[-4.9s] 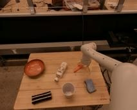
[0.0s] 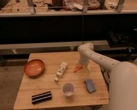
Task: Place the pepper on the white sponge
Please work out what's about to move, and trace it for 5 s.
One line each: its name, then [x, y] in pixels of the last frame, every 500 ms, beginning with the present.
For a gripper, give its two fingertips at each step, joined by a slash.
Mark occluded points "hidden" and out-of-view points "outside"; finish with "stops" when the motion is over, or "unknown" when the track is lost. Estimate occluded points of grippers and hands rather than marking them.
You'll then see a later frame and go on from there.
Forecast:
orange pepper: [79, 68] [79, 68] [79, 68] [78, 68] [79, 68] [80, 69] [81, 70] [82, 70] [82, 71] [83, 72] [84, 72]
robot gripper: [75, 67]/[89, 72] [75, 67]/[88, 71] [75, 66]/[87, 70] [76, 66]/[84, 69] [77, 67]/[83, 70] [78, 67]/[84, 70] [79, 68]/[85, 71] [80, 69]/[85, 71] [81, 69]/[86, 72] [81, 70]/[87, 72] [82, 71]/[87, 73]

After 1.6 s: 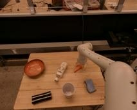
orange pepper: [78, 68] [79, 68] [80, 69] [81, 70] [82, 70] [83, 71] [83, 72] [84, 72] [85, 73] [85, 74] [85, 75]
robot gripper: [77, 66]/[83, 69] [78, 67]/[83, 70] [78, 68]/[84, 70] [79, 68]/[85, 71] [80, 69]/[85, 71] [81, 70]/[86, 72] [82, 70]/[87, 72] [82, 71]/[87, 73] [83, 72]/[88, 74] [83, 72]/[88, 75] [84, 73]/[88, 76]

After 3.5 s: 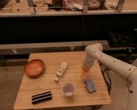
orange pepper: [84, 72] [85, 73] [85, 74] [85, 75] [85, 76] [86, 77] [86, 78] [86, 79] [87, 80] [87, 81] [87, 82]
robot gripper: [82, 71]/[87, 73] [83, 72]/[88, 74] [83, 72]/[88, 75] [84, 73]/[88, 76] [84, 74]/[89, 76] [84, 75]/[89, 77] [85, 76]/[90, 78] [85, 76]/[90, 79] [85, 77]/[90, 80] [86, 78]/[91, 81] [86, 79]/[91, 82]

